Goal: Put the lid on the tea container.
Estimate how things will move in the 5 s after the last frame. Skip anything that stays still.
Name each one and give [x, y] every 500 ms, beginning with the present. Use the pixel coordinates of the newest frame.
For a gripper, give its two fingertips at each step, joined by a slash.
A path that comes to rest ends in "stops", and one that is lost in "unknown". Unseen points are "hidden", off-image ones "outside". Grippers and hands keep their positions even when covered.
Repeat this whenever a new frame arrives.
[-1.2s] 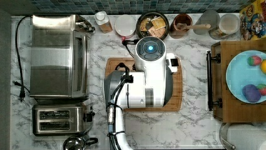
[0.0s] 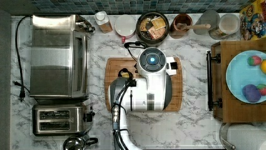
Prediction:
round wooden lid: [151, 73] [151, 73] [151, 72] [151, 64] [152, 44] [153, 35] [154, 25] [153, 26] [153, 26] hidden hidden
gripper: [154, 79]/[147, 73] [156, 74]/[148, 69] [157, 73]/[149, 68] [158, 63]/[150, 58] [159, 44]/[151, 39] [162, 33]/[154, 28] [162, 32]/[154, 27] [159, 28]/[151, 24] [162, 29]/[152, 23] [163, 26]/[146, 16] [162, 27]/[146, 17]

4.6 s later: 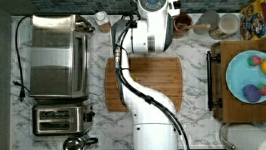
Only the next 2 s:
gripper: [163, 26]/[146, 16] [162, 27]/[146, 17] [163, 31]/[147, 20] stops

